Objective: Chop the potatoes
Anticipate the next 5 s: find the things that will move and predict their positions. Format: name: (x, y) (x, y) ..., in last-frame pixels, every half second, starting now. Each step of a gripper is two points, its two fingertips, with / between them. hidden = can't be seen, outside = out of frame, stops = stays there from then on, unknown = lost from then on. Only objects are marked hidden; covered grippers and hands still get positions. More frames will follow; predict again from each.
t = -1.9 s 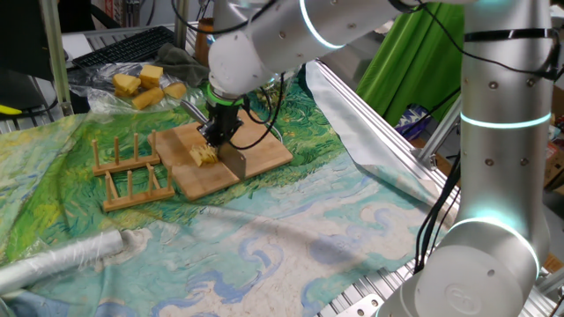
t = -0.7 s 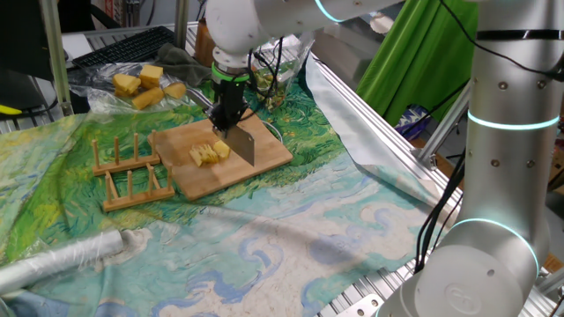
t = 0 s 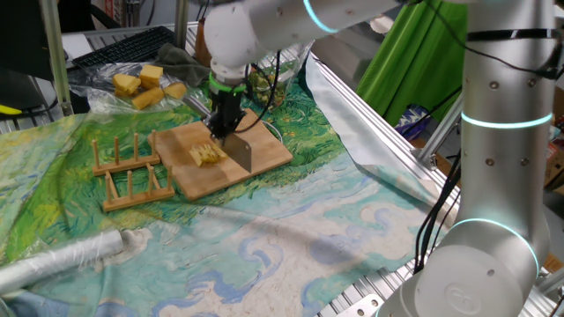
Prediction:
gripper: (220, 145)/(220, 145) (219, 151)/(219, 150) (220, 145)/(220, 145) (223, 137)/(224, 137) (225, 136)/(225, 136) (220, 148)/(221, 147) (220, 149)/(220, 148) (219, 149)/(220, 149) (221, 145)/(221, 145) (226, 136)/(226, 136) (225, 137)/(225, 137)

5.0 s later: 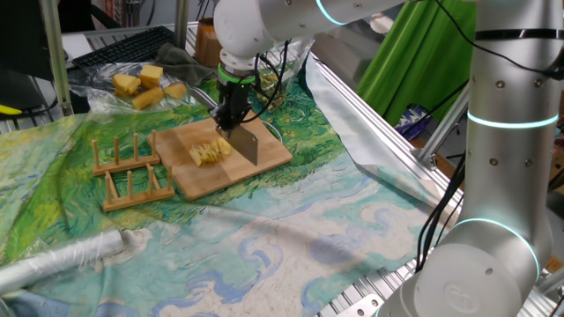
steel cleaver: (232, 133) (230, 138) (229, 141) (228, 140) (228, 138) (229, 137) (228, 140) (225, 143) (226, 141) (227, 138) (230, 134)
gripper: (226, 136)/(226, 136) (222, 143)/(222, 143) (222, 144)/(222, 144) (222, 144)/(222, 144) (222, 143)/(223, 143) (222, 142)/(222, 141) (221, 144)/(222, 144) (219, 147)/(219, 147) (219, 147)/(220, 147) (221, 144)/(221, 144) (223, 139)/(224, 139)

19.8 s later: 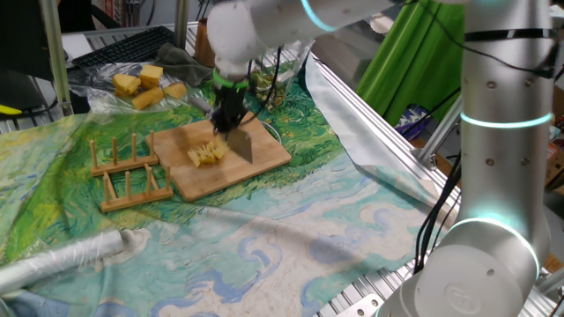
gripper: (224, 137)/(224, 137) (227, 132)/(227, 132) (220, 142)/(220, 142) (215, 145)/(216, 145) (216, 145)/(216, 145) (216, 145)/(216, 145) (217, 147)/(217, 147) (219, 144)/(220, 144) (222, 139)/(223, 139) (225, 135)/(225, 134) (225, 135)/(226, 134)

